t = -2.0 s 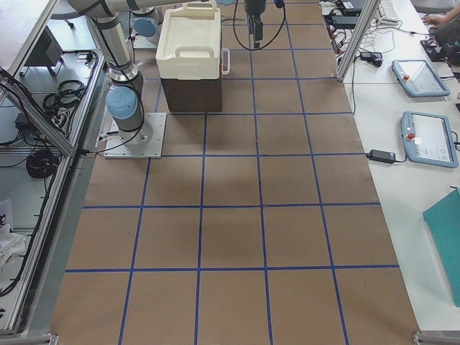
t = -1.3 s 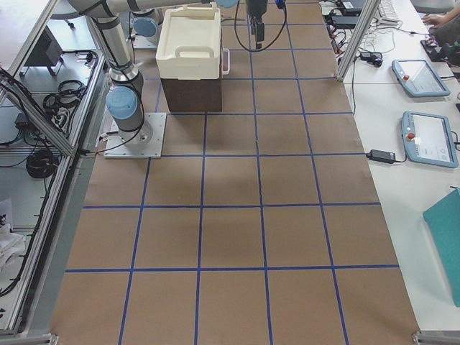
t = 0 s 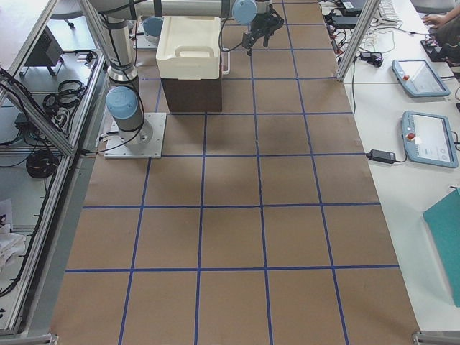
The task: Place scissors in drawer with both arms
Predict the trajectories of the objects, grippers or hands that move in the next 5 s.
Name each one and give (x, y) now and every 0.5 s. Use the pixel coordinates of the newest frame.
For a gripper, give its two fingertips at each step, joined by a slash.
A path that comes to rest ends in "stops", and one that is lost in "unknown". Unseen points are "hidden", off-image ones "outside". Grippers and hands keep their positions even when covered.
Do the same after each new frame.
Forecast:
robot's left gripper: outside outside (229, 1)/(230, 8) (231, 6)/(232, 13) (234, 8)/(234, 15) (234, 12)/(233, 20) (232, 15)/(231, 22) stops
robot's right gripper: (265, 47)/(250, 55) (260, 52)/(243, 55) (255, 58)/(238, 58) (250, 61)/(233, 59) (246, 63)/(230, 60) (245, 63)/(229, 60) (243, 65)/(227, 60) (242, 66)/(226, 61) stops

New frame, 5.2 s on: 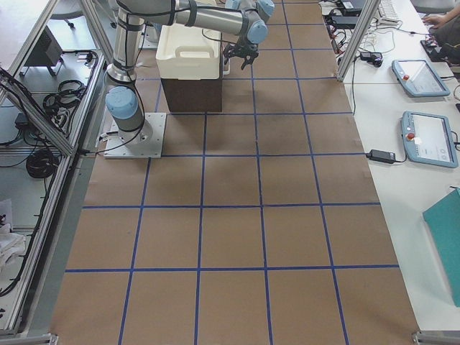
wooden drawer with white handle: (205, 64) (208, 64) (213, 64) (218, 64) (223, 64) (226, 64) (229, 65) (232, 65) (235, 65) stops
robot's left gripper: (233, 15)/(232, 17) (239, 1)/(239, 4) outside outside outside stops
robot's right gripper: (241, 69)/(225, 64) (244, 68)/(229, 64) (250, 65)/(234, 64) (256, 63)/(240, 63) (261, 61)/(245, 62) (264, 62)/(249, 64) (268, 62)/(252, 64) (270, 61)/(255, 64) (272, 60)/(257, 63) (274, 61)/(259, 64) (276, 61)/(261, 64)

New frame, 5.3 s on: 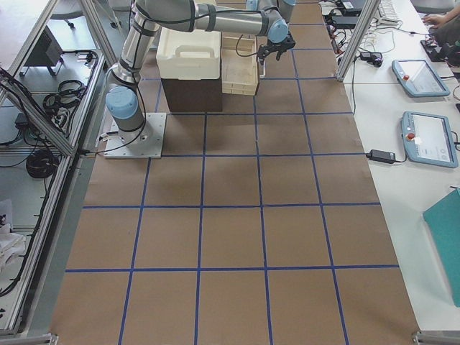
orange-handled scissors: hidden hidden hidden hidden hidden hidden hidden hidden hidden (238, 38) (237, 48)
robot's left gripper: outside outside outside outside outside outside outside (240, 1)/(235, 2) (240, 19)/(234, 19) (240, 47)/(235, 46) (240, 60)/(235, 59)
robot's right gripper: (277, 61)/(262, 64) (278, 60)/(264, 64) (277, 50)/(262, 55) (280, 44)/(269, 55) (275, 48)/(272, 61) (273, 46)/(272, 59) (273, 47)/(274, 60) stops

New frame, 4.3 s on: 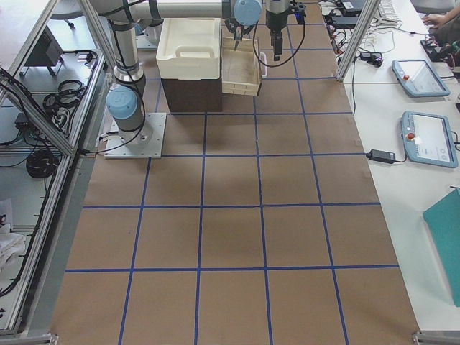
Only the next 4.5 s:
orange-handled scissors: (238, 34) (237, 45) (236, 55) (236, 63) stops
robot's left gripper: (241, 39)/(235, 39) (240, 58)/(235, 57) (239, 61)/(233, 60) (244, 60)/(227, 57) (248, 53)/(230, 51) (260, 26)/(242, 29) outside/(248, 7) outside outside outside
robot's right gripper: (274, 46)/(276, 60) (274, 46)/(276, 60) (273, 46)/(275, 61) (272, 47)/(274, 61) (271, 45)/(273, 60) (270, 45)/(272, 59) (264, 42)/(266, 57) (261, 41)/(263, 55) (260, 42)/(262, 56) (260, 44)/(262, 58)

